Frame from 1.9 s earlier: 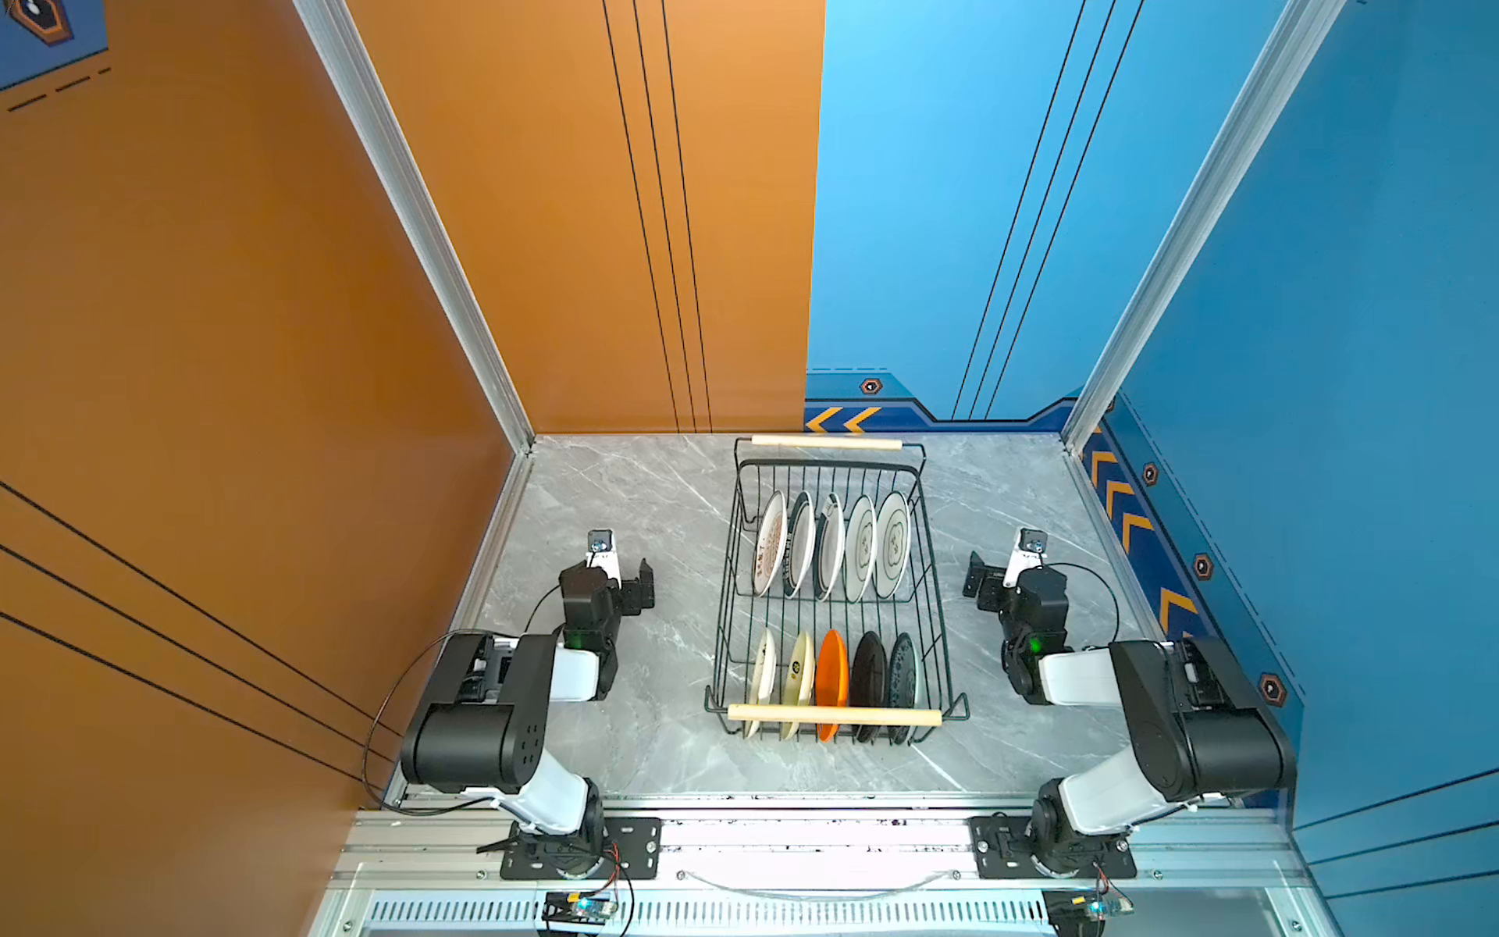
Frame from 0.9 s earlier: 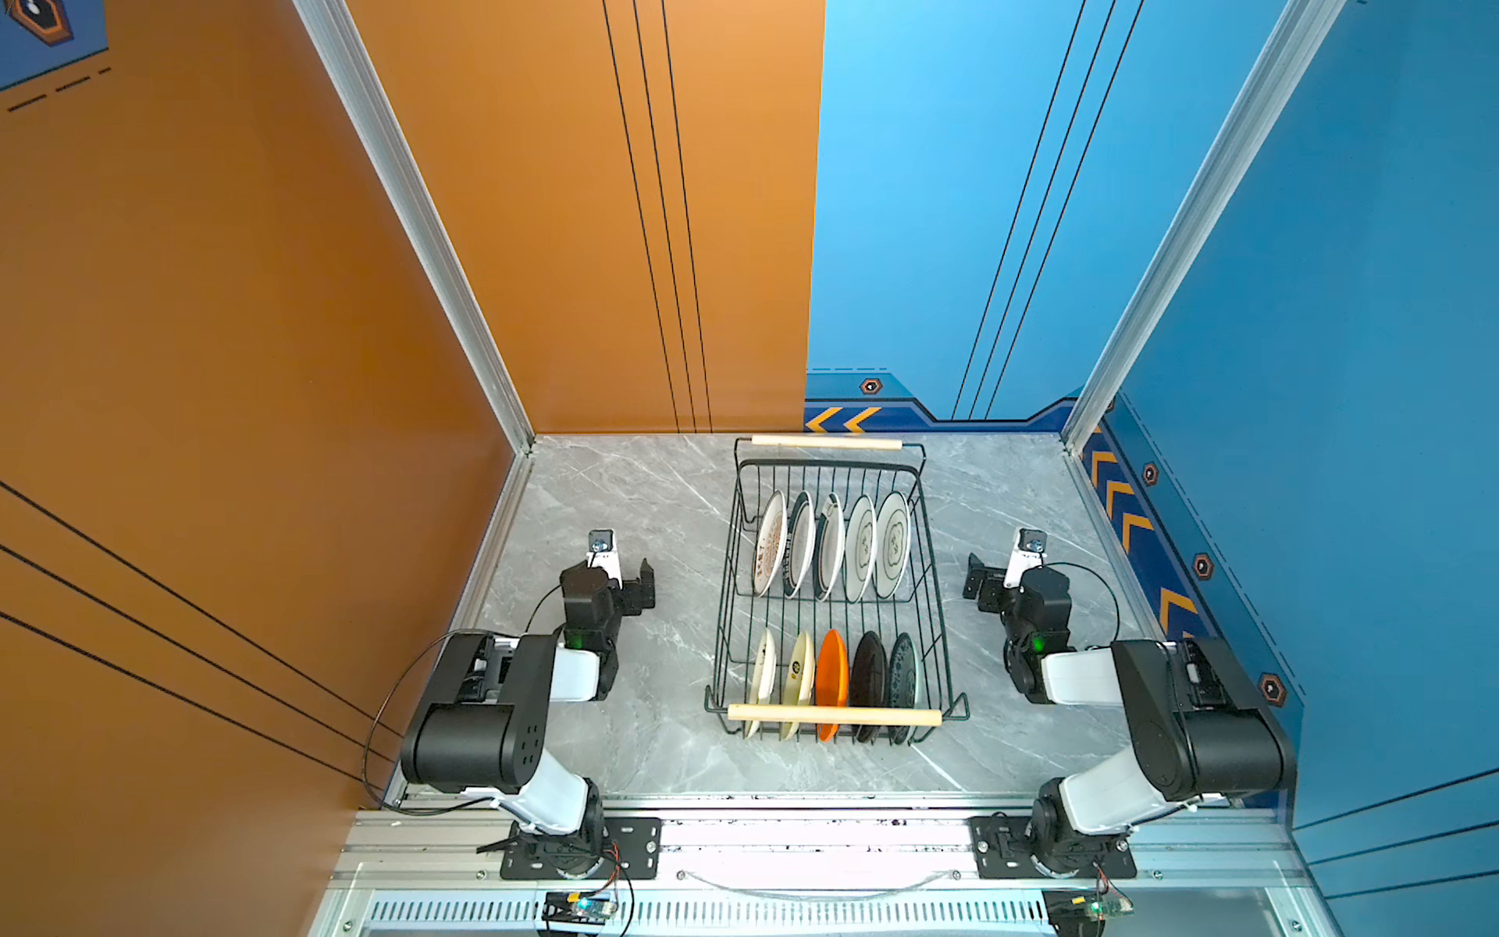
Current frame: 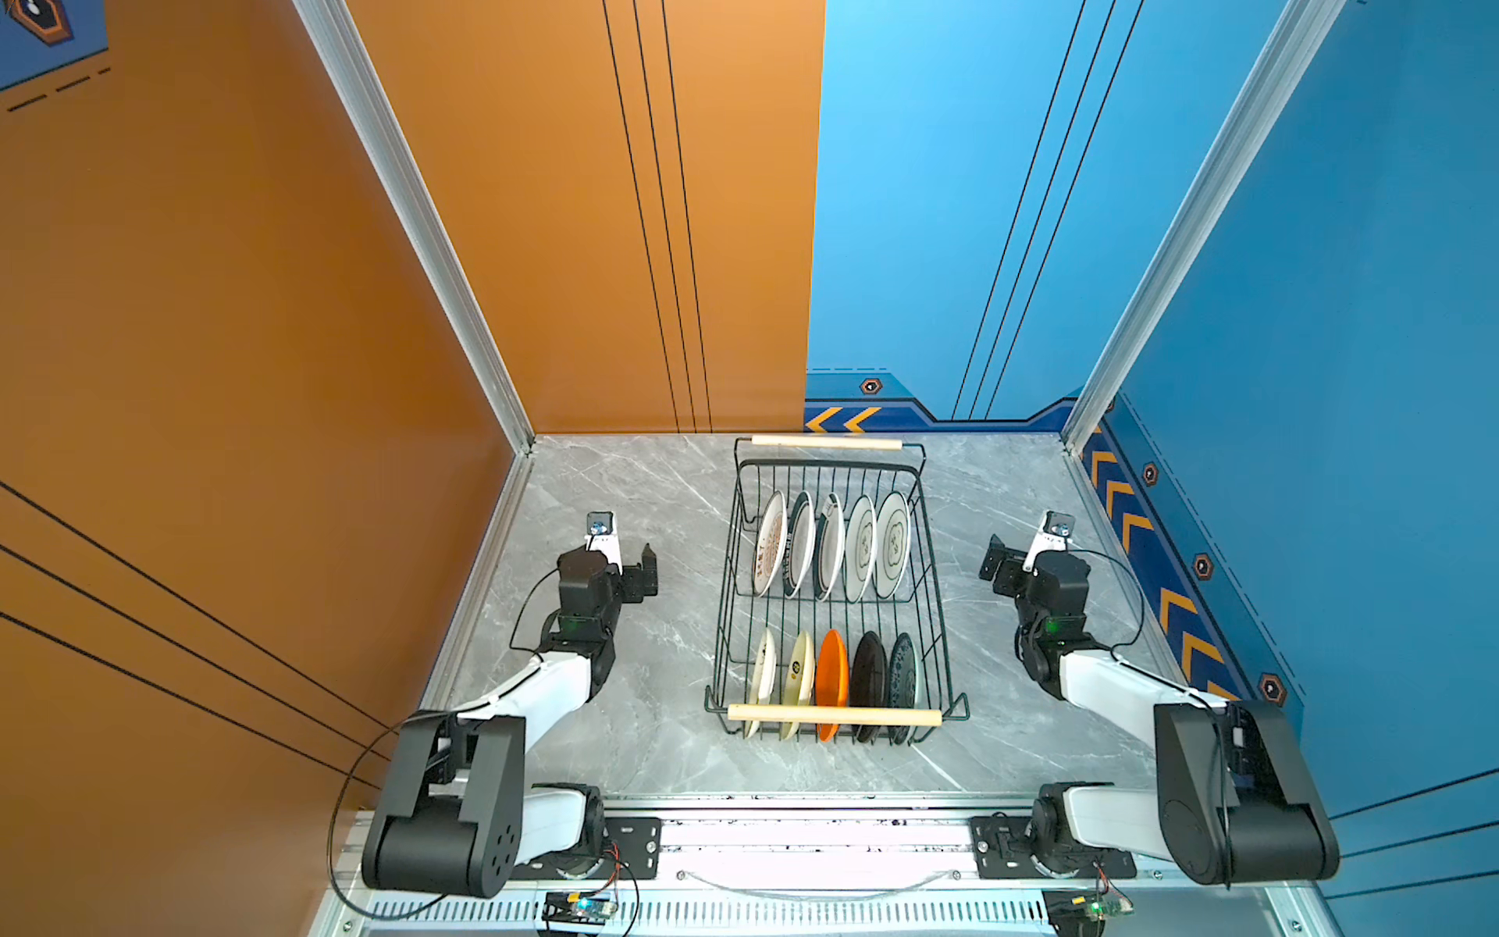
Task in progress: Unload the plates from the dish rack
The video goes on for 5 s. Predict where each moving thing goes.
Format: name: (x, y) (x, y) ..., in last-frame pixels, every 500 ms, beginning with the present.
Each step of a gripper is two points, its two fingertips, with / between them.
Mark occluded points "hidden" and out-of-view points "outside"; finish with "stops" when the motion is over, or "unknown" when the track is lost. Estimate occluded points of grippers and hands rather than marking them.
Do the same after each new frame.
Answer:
black wire dish rack: (831, 595) (831, 595) (831, 595) (831, 595) (831, 595) (831, 595) (831, 595) (831, 595) (831, 595) (823, 591) (781, 576)
cream plate with dark patch: (761, 679) (761, 679) (761, 679) (761, 679) (761, 679) (761, 679) (761, 679) (761, 679) (761, 679) (753, 675) (727, 662)
pale yellow plate with small motifs: (796, 682) (796, 682) (796, 682) (796, 682) (796, 682) (796, 682) (796, 682) (796, 682) (796, 682) (788, 678) (763, 659)
robot's left gripper: (591, 548)/(648, 548) (586, 562)/(645, 550) (647, 580)/(699, 566) (668, 592)/(720, 579) (681, 586)/(734, 575) (690, 556)/(743, 550) (703, 534)/(750, 533) (709, 531)/(749, 531) (710, 526)/(740, 527) (711, 522)/(730, 522) (674, 519)/(677, 519)
robot's right gripper: (998, 539)/(1059, 554) (1006, 512)/(1063, 537) (926, 538)/(974, 557) (905, 547)/(951, 566) (899, 545)/(942, 566) (897, 545)/(940, 567) (912, 539)/(954, 563) (913, 544)/(954, 568) (914, 547)/(956, 570) (917, 544)/(958, 566) (905, 553)/(951, 566)

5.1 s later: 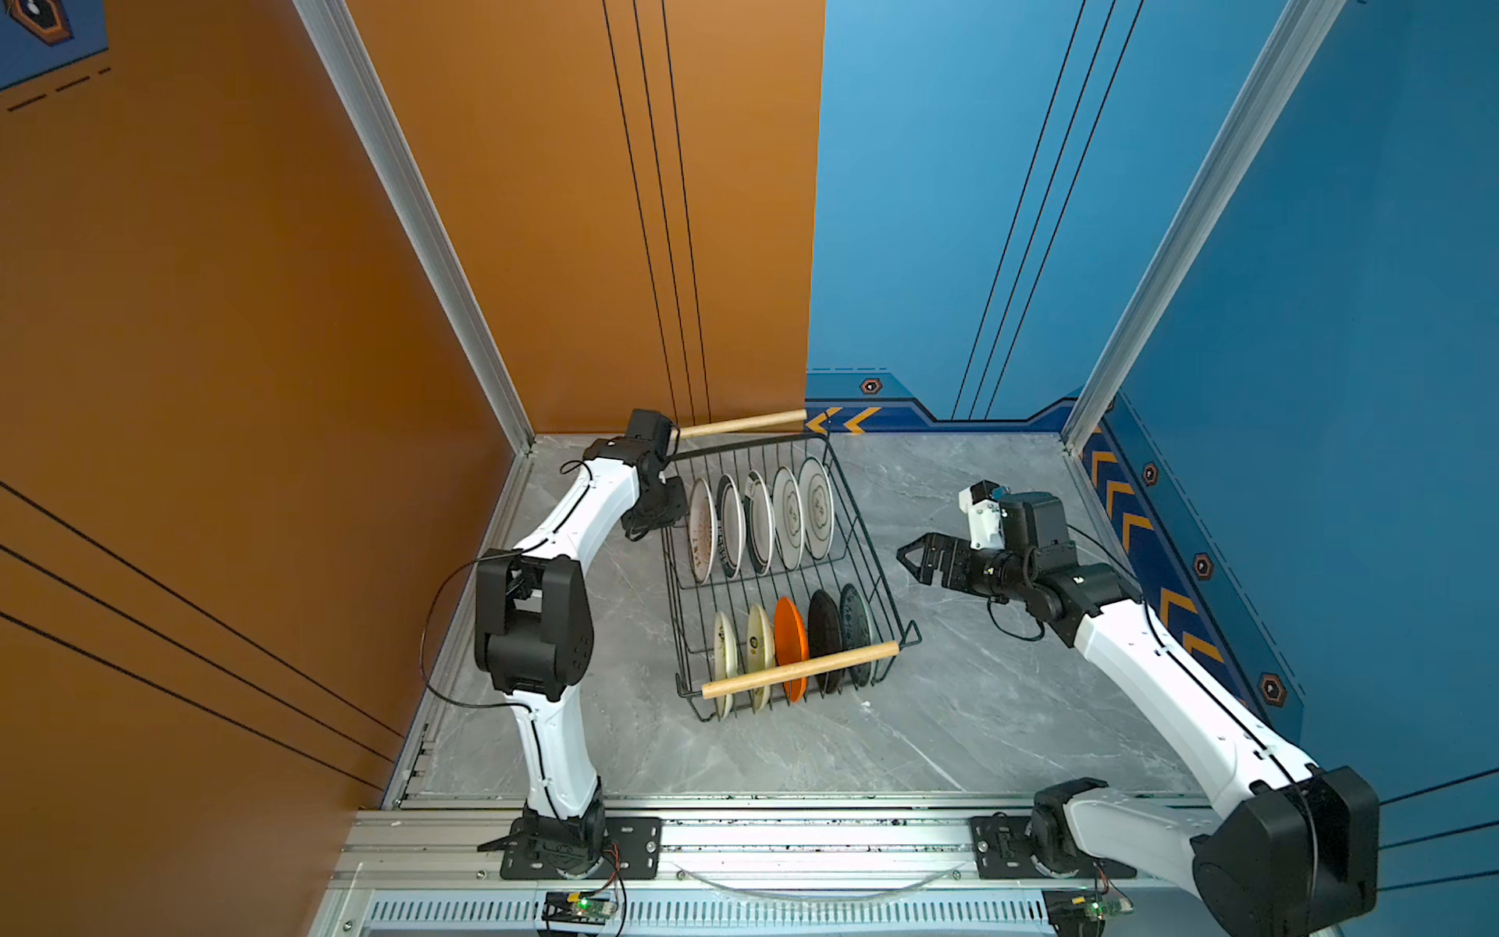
black wire dish rack: (775, 574) (721, 562) (710, 562) (710, 562) (710, 562) (709, 562) (704, 562) (693, 560) stops
cream plate with dark patch: (724, 661) (707, 658) (705, 658) (705, 658) (705, 658) (705, 658) (700, 658) (699, 655) (714, 646) (737, 632) (760, 622)
pale yellow plate with small motifs: (759, 656) (738, 642) (735, 642) (735, 642) (735, 642) (735, 642) (730, 639) (727, 636) (736, 624) (752, 609) (772, 597)
robot's left gripper: (665, 521)/(667, 520) (599, 546)/(600, 545) (582, 568)/(609, 547) (570, 557)/(604, 534) (578, 563)/(619, 545) (597, 570)/(641, 557) (598, 580)/(641, 569) (636, 585)/(677, 580) (658, 585)/(698, 583) (673, 569)/(713, 572) (676, 571)/(719, 584)
robot's right gripper: (902, 554)/(949, 566) (897, 551)/(960, 548) (880, 554)/(938, 553) (851, 576)/(894, 576) (844, 576)/(875, 579) (838, 579)/(863, 583) (833, 579)/(855, 585) (829, 565)/(848, 570) (836, 538)/(852, 541) (840, 512)/(855, 513) (849, 493)/(861, 493)

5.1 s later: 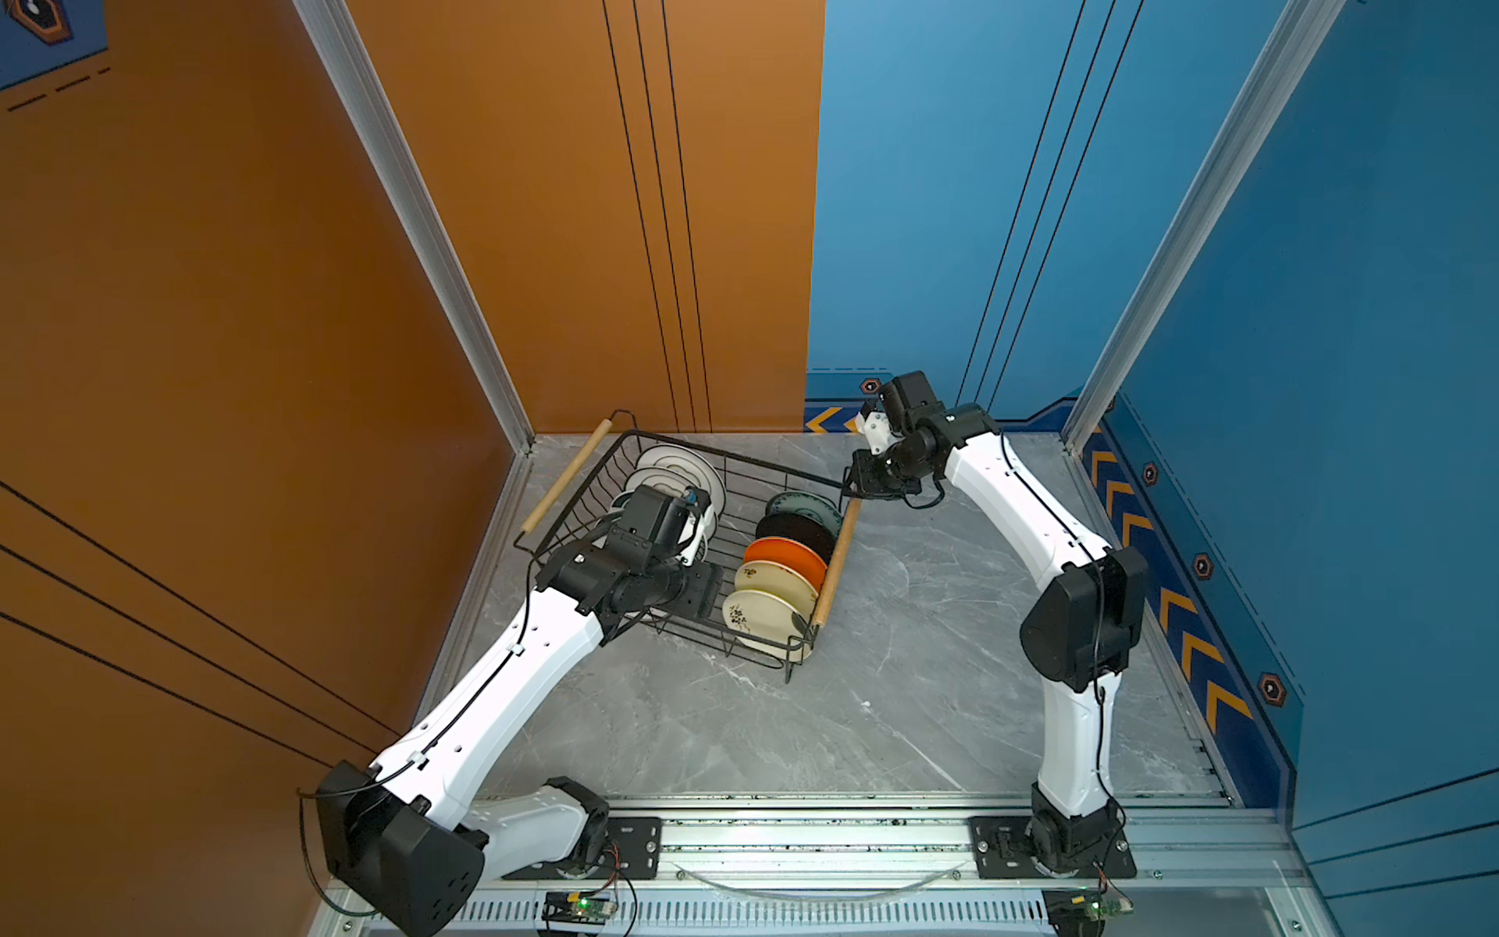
black wire dish rack: (693, 550) (693, 550) (693, 550) (693, 550) (693, 550) (691, 546) (681, 536) (660, 528) (629, 523) (609, 532) (604, 548)
cream plate with dark patch: (764, 621) (764, 621) (764, 621) (764, 621) (765, 620) (768, 615) (767, 597) (758, 570) (737, 538) (719, 518) (710, 518)
pale yellow plate with small motifs: (775, 595) (775, 595) (775, 595) (775, 595) (776, 594) (777, 589) (772, 573) (754, 548) (723, 517) (700, 501) (689, 504)
robot's left gripper: (676, 571)/(720, 587) (667, 570)/(712, 601) (680, 585)/(713, 623) (686, 603)/(710, 644) (693, 610)/(711, 645) (693, 609)/(706, 632) (695, 604)/(706, 620) (692, 586)/(703, 597) (686, 565)/(697, 572) (692, 557)/(701, 560) (702, 559)/(710, 560)
robot's right gripper: (848, 491)/(861, 491) (840, 491)/(864, 490) (833, 498)/(875, 496) (858, 489)/(908, 489) (877, 503)/(925, 507) stops

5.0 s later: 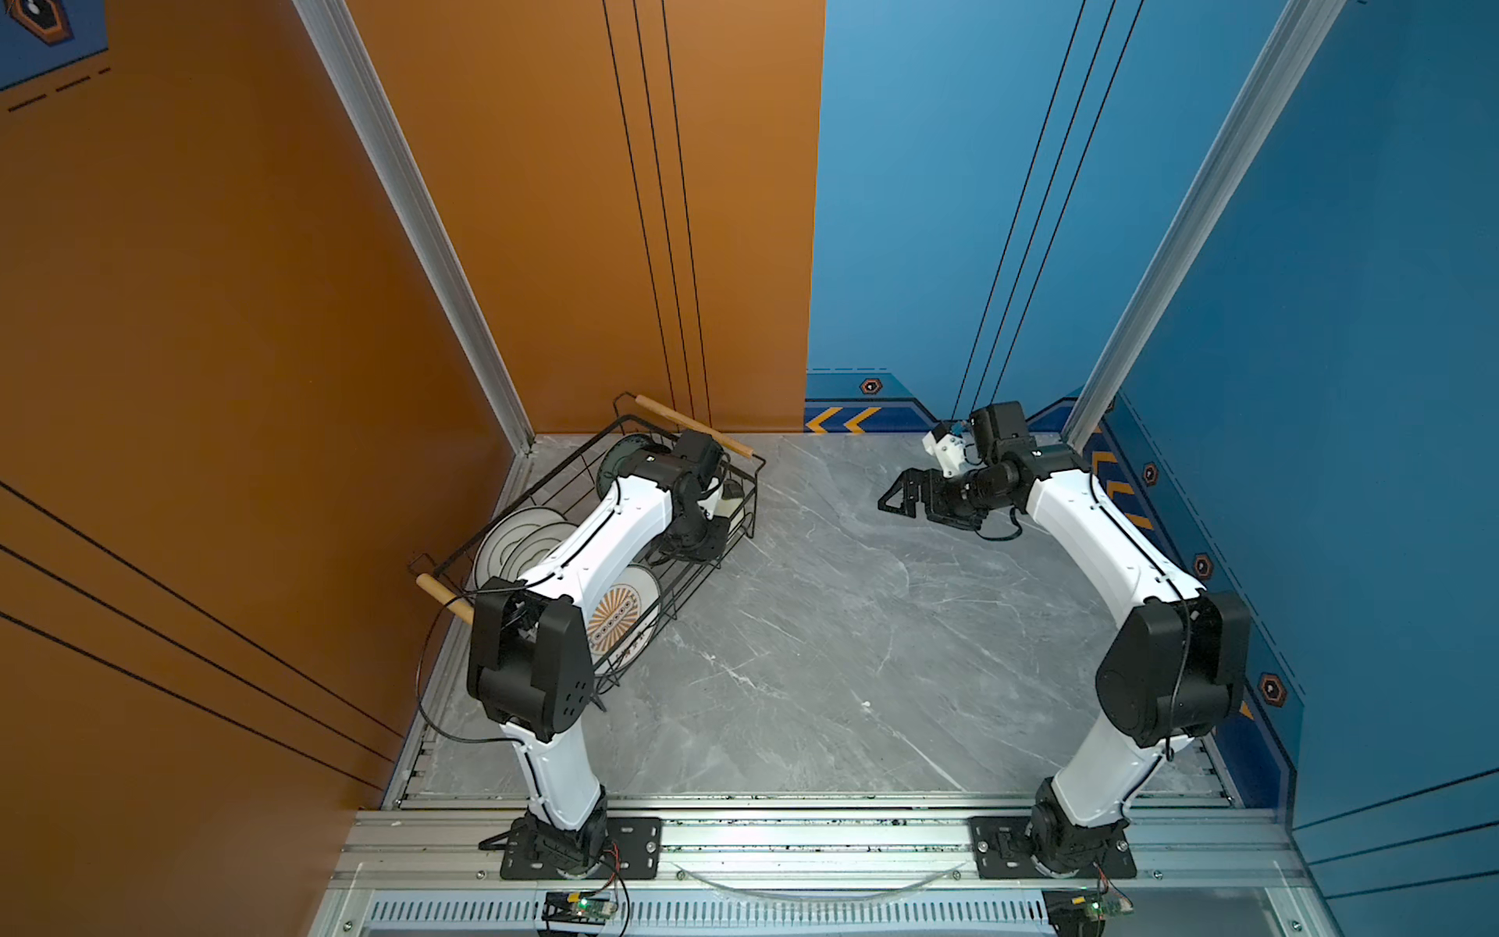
robot's left gripper: (702, 559)/(710, 560) (713, 561)/(721, 562) (696, 576)/(725, 578) (676, 540)/(718, 544) (670, 525)/(710, 531) (680, 517)/(714, 523) (695, 513)/(717, 518) (698, 518)/(707, 520) (696, 521)/(701, 522) (680, 495)/(686, 496) (733, 510)/(739, 509)

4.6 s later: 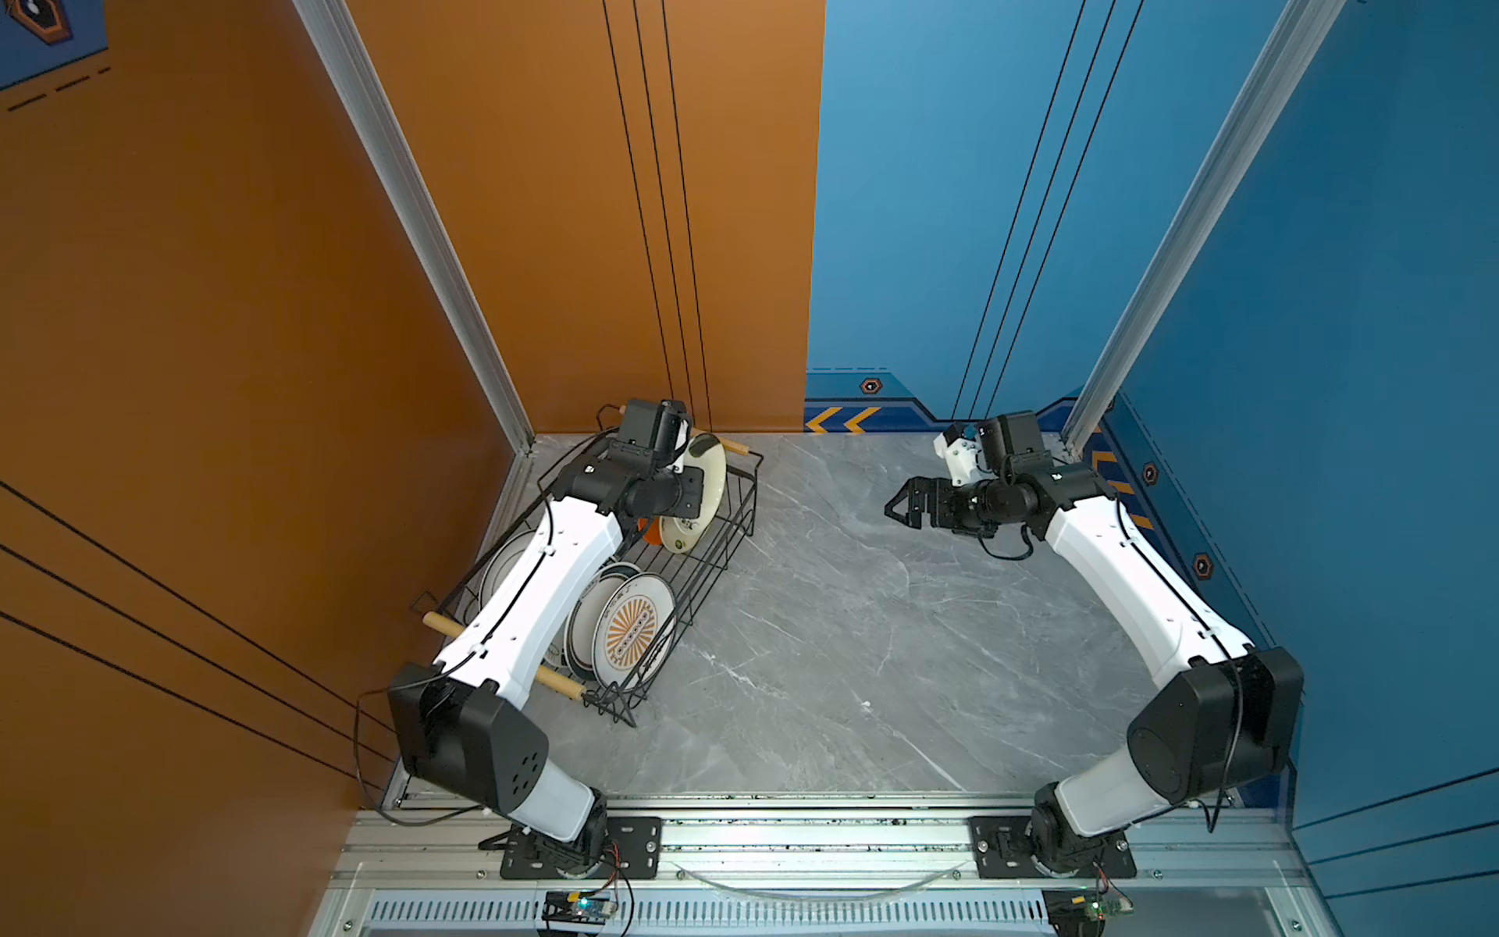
cream plate with dark patch: (693, 492) (741, 524) (789, 556) (821, 565) (837, 560) (854, 546) (876, 526) (882, 535) (884, 552) (885, 565) (883, 567)
robot's left gripper: (680, 489)/(686, 490) (752, 529)/(758, 528) (779, 573)/(785, 572) (809, 577)/(814, 576) (829, 580)/(833, 579) (824, 576)/(845, 568) (783, 577)/(832, 571) (715, 564)/(774, 562) (673, 540)/(738, 544) (637, 538)/(700, 535) (633, 541)/(695, 537)
robot's right gripper: (890, 510)/(939, 518) (880, 498)/(917, 516) (891, 539)/(918, 558) (869, 553)/(884, 568) (855, 555)/(860, 564) (855, 556)/(855, 557) (886, 530)/(887, 532) (925, 555)/(927, 556) (916, 567)/(917, 569) (907, 565)/(909, 567) (903, 566)/(906, 570)

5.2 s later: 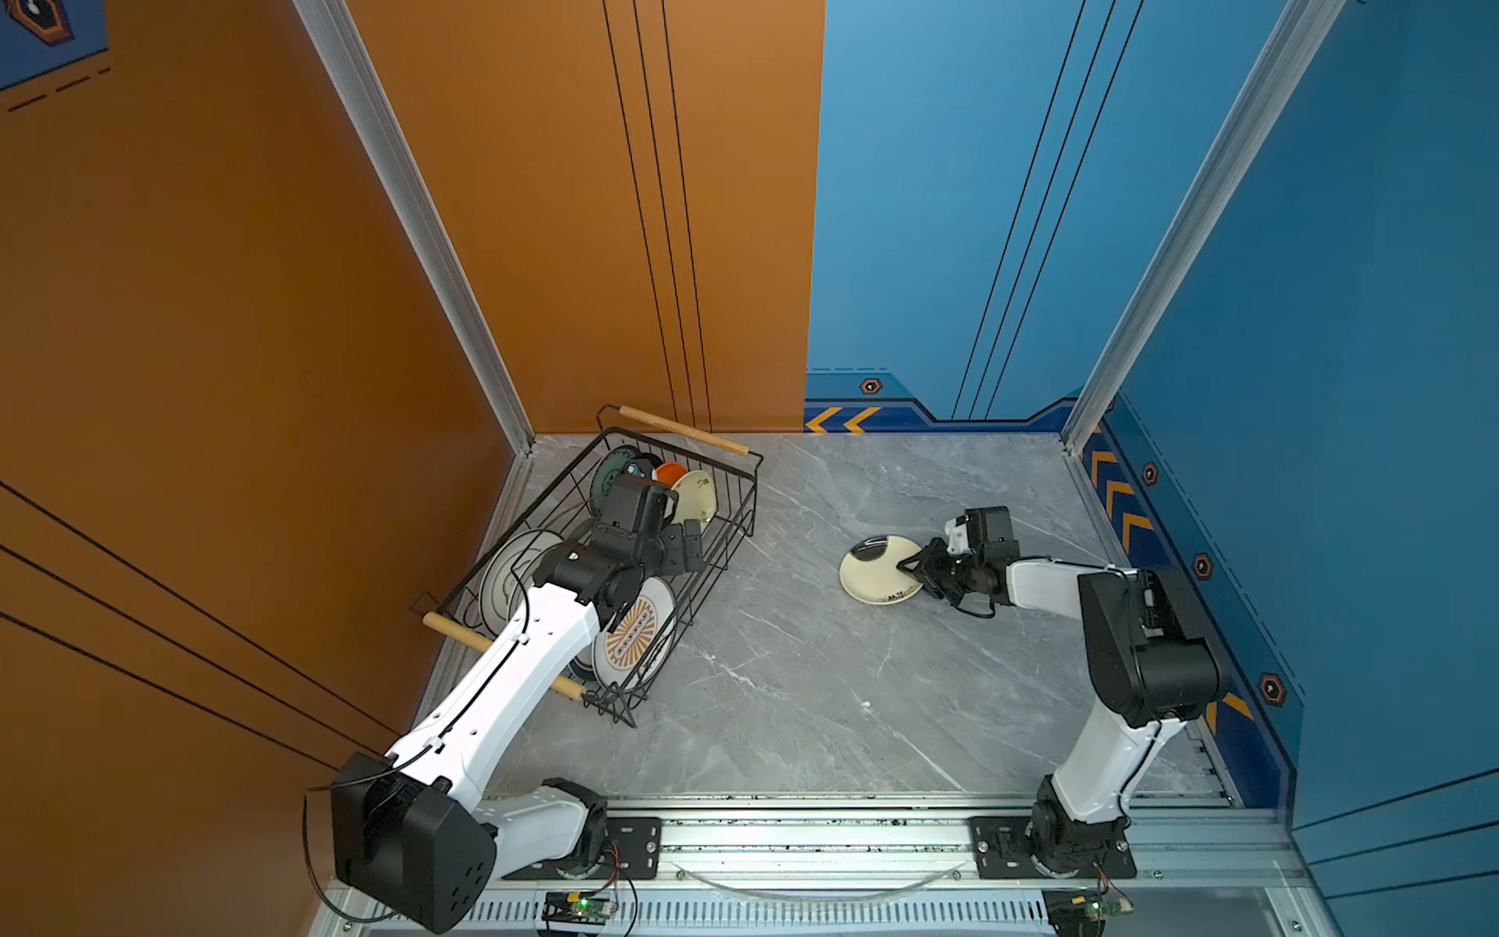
pale yellow plate with small motifs: (686, 511) (686, 511) (686, 511) (686, 511) (686, 511) (689, 511) (691, 513) (687, 510) (685, 502) (700, 468) (785, 509)
robot's left gripper: (630, 541)/(692, 537) (630, 546)/(691, 542) (634, 537)/(693, 535) (639, 521)/(697, 521) (654, 511)/(703, 514) (664, 506)/(701, 511) (671, 509)/(689, 512) (673, 509)/(678, 510) (667, 512)/(672, 513) (677, 480)/(684, 481) (753, 527)/(759, 527)
robot's right gripper: (901, 566)/(907, 573) (897, 559)/(914, 577) (895, 543)/(931, 573) (936, 566)/(981, 597) (943, 568)/(990, 599) (943, 568)/(990, 598) (941, 571)/(988, 600) (939, 570)/(986, 600) (939, 570)/(986, 599) (944, 562)/(991, 591) (931, 550)/(961, 580)

